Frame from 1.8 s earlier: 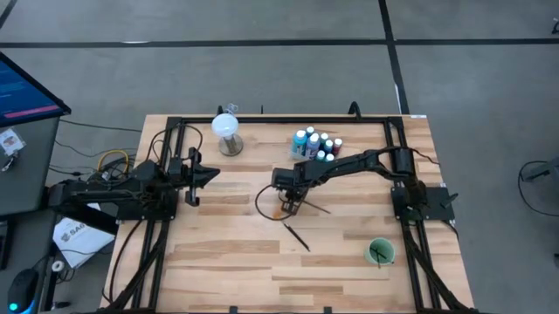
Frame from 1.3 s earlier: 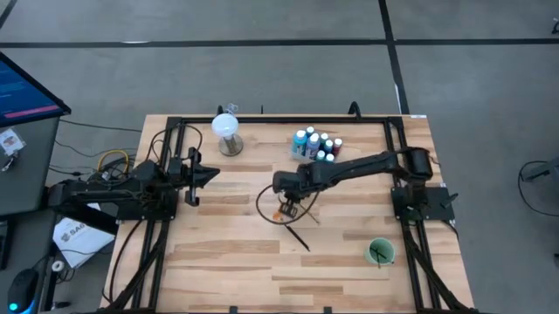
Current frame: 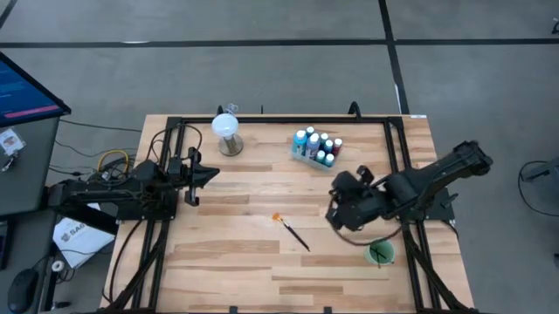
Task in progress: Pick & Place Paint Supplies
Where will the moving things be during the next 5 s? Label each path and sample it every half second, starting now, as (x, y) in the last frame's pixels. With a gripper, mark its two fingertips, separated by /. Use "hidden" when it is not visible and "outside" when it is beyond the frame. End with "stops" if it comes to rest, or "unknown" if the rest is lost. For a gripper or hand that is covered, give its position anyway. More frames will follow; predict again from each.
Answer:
thin black paintbrush: (339, 212) (368, 212) (376, 228) (376, 241) hidden hidden hidden (376, 249) stops
right gripper: (336, 204)/(337, 202) (367, 201)/(368, 199) (376, 211)/(376, 209) (371, 229)/(372, 227) (371, 246)/(372, 243) (362, 241)/(367, 231) (316, 231)/(324, 221) (281, 222)/(289, 214) (281, 222)/(286, 218) (283, 220)/(285, 218) (286, 219)/(287, 217)

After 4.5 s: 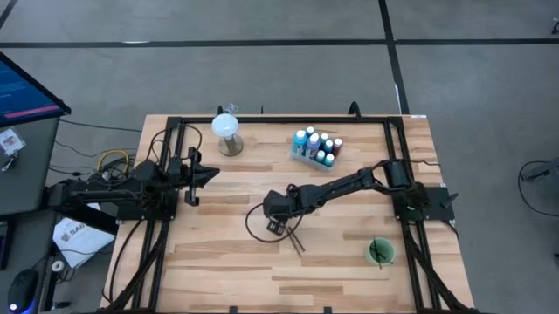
orange-bristled fan brush: (290, 229) (293, 229) (300, 229) (324, 226) (358, 221) (376, 224) hidden hidden (355, 266) stops
right gripper: (283, 220)/(285, 218) (286, 219)/(287, 217) (292, 218)/(294, 216) (315, 212)/(316, 210) (348, 203)/(349, 201) (368, 204)/(369, 202) (365, 227)/(366, 225) (364, 236)/(365, 234) (364, 238)/(366, 233) (342, 245)/(346, 238) (336, 250)/(340, 244)

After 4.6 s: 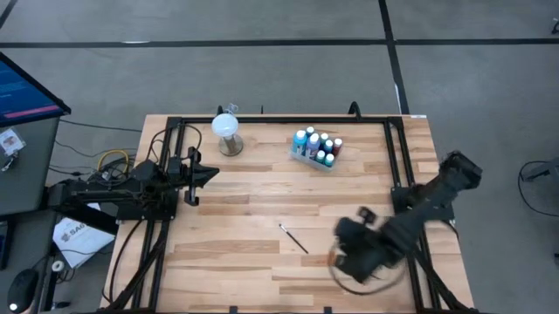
orange-bristled fan brush: (355, 266) (355, 266) (355, 267) (355, 267) (350, 267) (348, 250) (363, 226) (376, 231) (376, 242) (376, 249) (376, 249)
small black brush with silver ferrule: (293, 239) (291, 241) (289, 244) (286, 246) (283, 250) (279, 255) (273, 262) (268, 271) (261, 281) (256, 289) (252, 295)
right gripper: (336, 247)/(341, 240) (335, 251)/(340, 245) (335, 255)/(339, 250) (334, 259)/(338, 255) (334, 257)/(337, 254) (337, 238)/(339, 237) (353, 204)/(354, 202) (366, 214)/(367, 211) (354, 226)/(358, 219) (296, 244)/(300, 230) (257, 275)/(257, 261)

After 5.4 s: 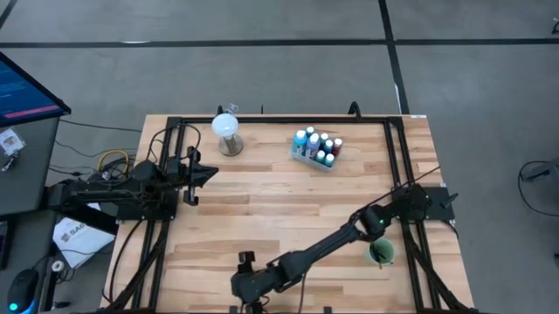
right gripper: (245, 298)/(245, 287) (244, 304)/(245, 295) (244, 309)/(245, 301) (245, 308)/(245, 304) (246, 308)/(246, 306) (251, 301)/(251, 299) (257, 286)/(257, 284) (256, 275)/(256, 273) (256, 263)/(255, 261) (256, 254)/(255, 252) (256, 248)/(256, 246)

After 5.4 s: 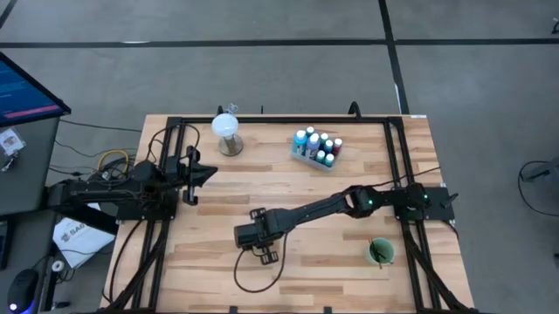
right gripper: (257, 243)/(256, 242) (255, 243)/(255, 242) (307, 240)/(308, 238) (348, 233)/(349, 231) (362, 236)/(363, 234) (369, 241)/(370, 239) (361, 237)/(365, 228) (378, 185)/(380, 179) (388, 153)/(389, 151) (379, 178)/(380, 176) (375, 196)/(375, 195)

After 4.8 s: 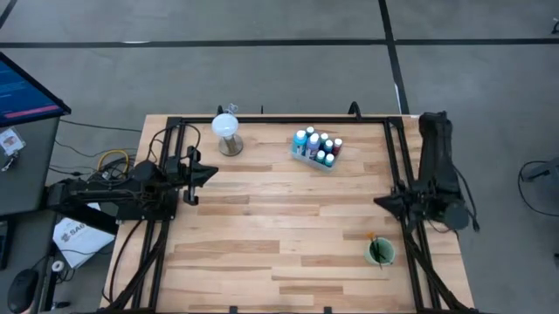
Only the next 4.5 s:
right gripper: (374, 201)/(374, 199) (376, 190)/(376, 188) (376, 183)/(376, 181) (366, 192)/(366, 191) (356, 201)/(356, 200) stops

